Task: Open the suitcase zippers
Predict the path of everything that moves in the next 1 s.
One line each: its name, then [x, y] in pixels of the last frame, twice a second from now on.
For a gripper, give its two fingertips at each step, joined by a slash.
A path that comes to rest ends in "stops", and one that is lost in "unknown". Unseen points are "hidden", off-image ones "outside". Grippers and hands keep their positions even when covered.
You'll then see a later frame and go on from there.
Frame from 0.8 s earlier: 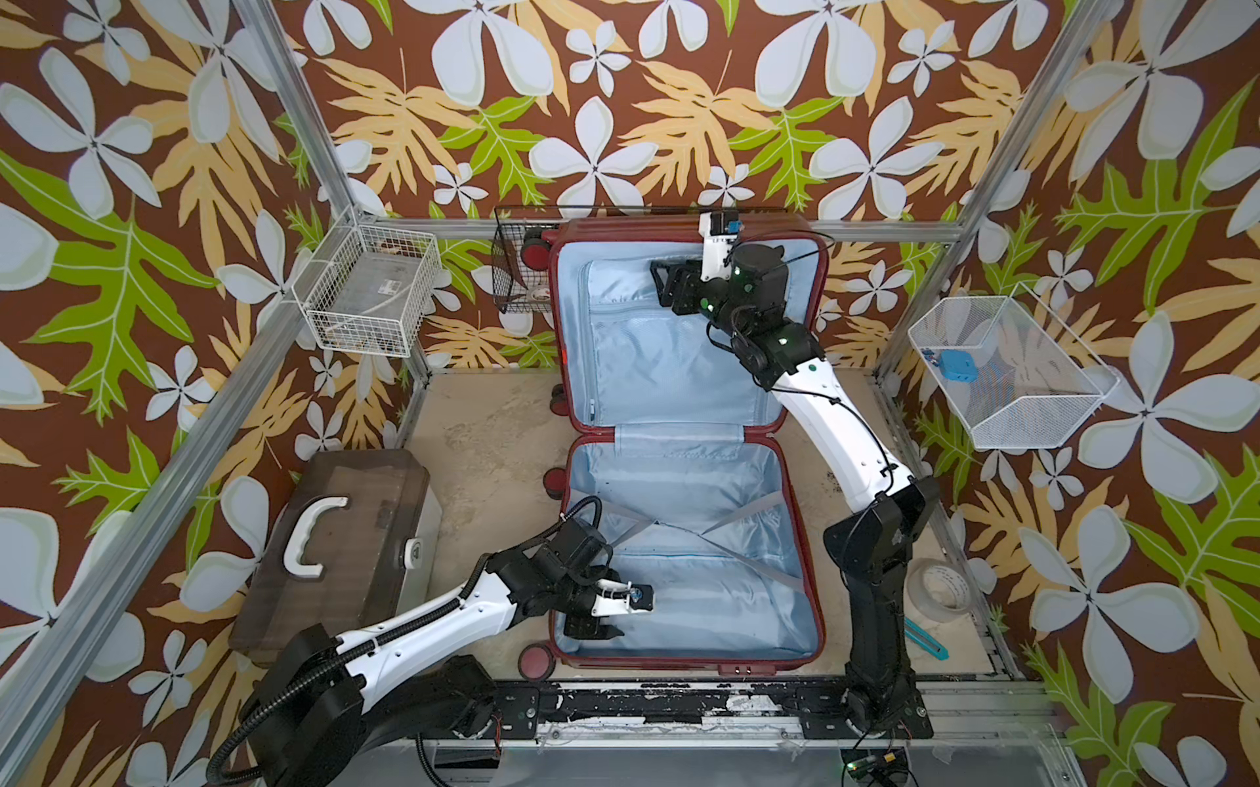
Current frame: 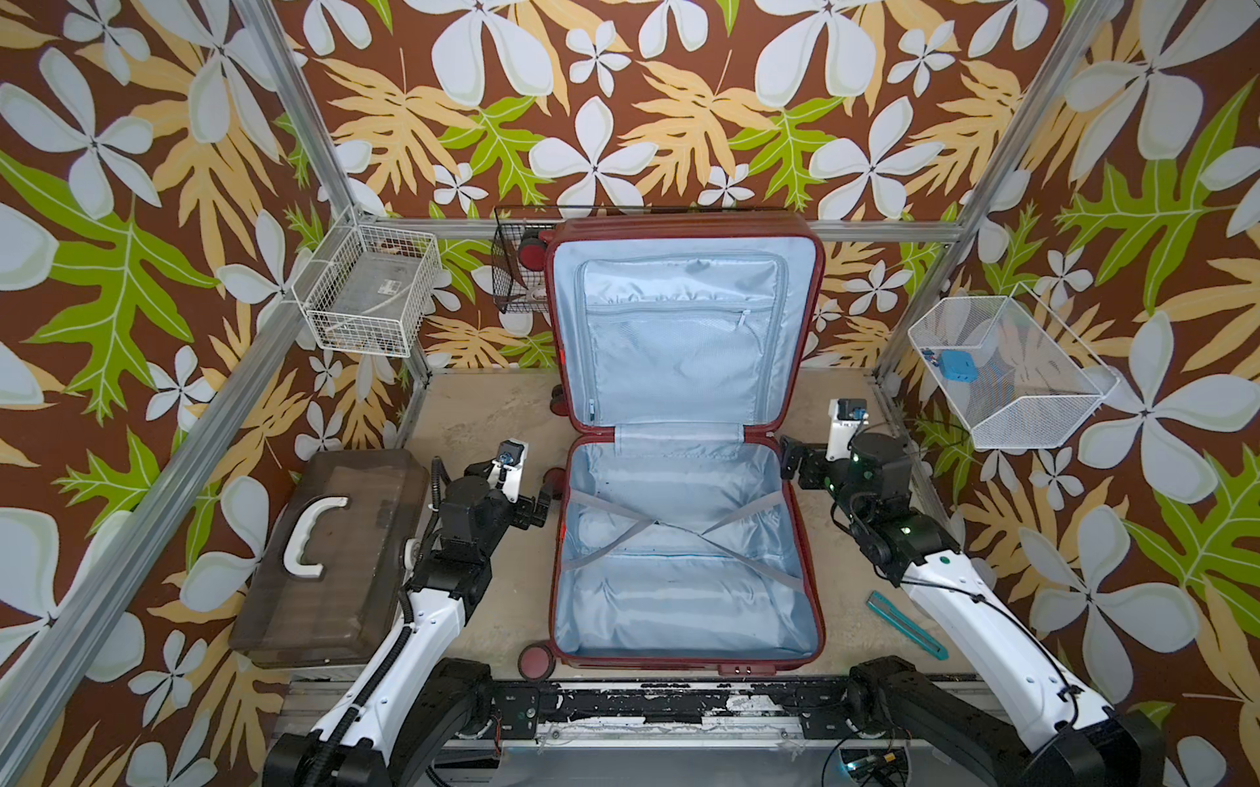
robot's left gripper: [499, 462]/[550, 479] [489, 489]/[537, 498] [487, 486]/[536, 492]
robot's right gripper: [781, 438]/[834, 439] [827, 488]/[881, 499] [824, 483]/[876, 494]

